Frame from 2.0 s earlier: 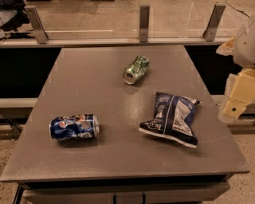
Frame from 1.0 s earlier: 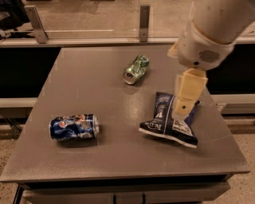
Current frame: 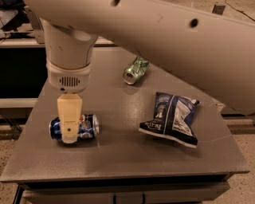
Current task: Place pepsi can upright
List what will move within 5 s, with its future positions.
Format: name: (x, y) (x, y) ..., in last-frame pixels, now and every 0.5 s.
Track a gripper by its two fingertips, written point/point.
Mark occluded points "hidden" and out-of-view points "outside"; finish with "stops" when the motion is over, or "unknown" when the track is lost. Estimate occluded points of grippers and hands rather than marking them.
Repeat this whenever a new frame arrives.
blue pepsi can: (74, 127) (74, 127) (74, 127) (74, 127) (74, 127) (74, 128) (75, 128) (78, 124) (89, 114) (101, 98) (109, 83)
robot gripper with yellow fingers: (70, 141)/(68, 79) (60, 145)/(61, 84) (51, 149)/(53, 89) (55, 157)/(57, 97) (57, 161)/(59, 102) (61, 151)/(60, 113) (62, 144)/(61, 120) (66, 139)/(65, 116) (76, 128)/(77, 105) (88, 109)/(90, 87) (97, 92)/(97, 69)

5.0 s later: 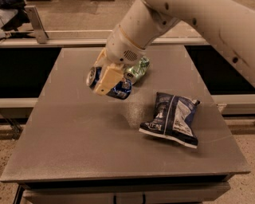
blue pepsi can: (109, 83) (127, 73) (136, 68) (144, 62) (156, 55) (164, 52) (169, 55) (171, 59) (174, 64) stops
robot gripper with yellow fingers: (97, 92)/(97, 69) (116, 80)/(116, 57) (125, 74)/(126, 51) (134, 67)/(136, 44) (148, 57)/(151, 37) (157, 52)/(161, 36) (161, 51)/(166, 38) (164, 55)/(169, 42) (167, 59)/(173, 47) (170, 66)/(188, 44) (179, 67)/(201, 37)

